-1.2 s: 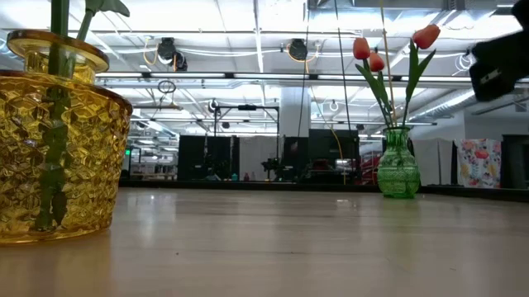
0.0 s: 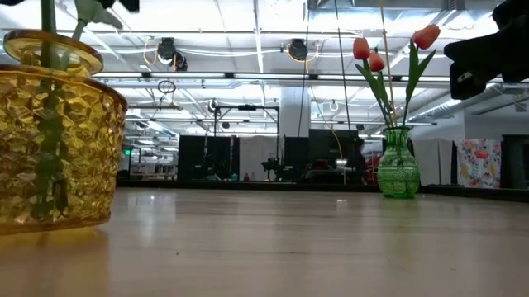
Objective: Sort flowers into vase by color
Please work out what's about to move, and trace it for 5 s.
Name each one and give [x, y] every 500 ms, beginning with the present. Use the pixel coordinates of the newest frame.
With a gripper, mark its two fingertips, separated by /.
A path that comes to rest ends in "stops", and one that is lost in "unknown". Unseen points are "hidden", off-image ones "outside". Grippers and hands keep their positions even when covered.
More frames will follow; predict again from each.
robot's left gripper: outside outside [167, 13]/outside [154, 59]/[153, 58] [144, 73]/[144, 73] [135, 79]/[135, 79] [130, 73]/[130, 73] stops
robot's right gripper: [444, 50]/[444, 50] [444, 54]/[444, 54] [444, 59]/[444, 59] [444, 59]/[444, 59] [444, 61]/[444, 61] [441, 63]/[441, 63] [433, 67]/[433, 67] [424, 78]/[424, 79] [419, 81]/[419, 81] stops

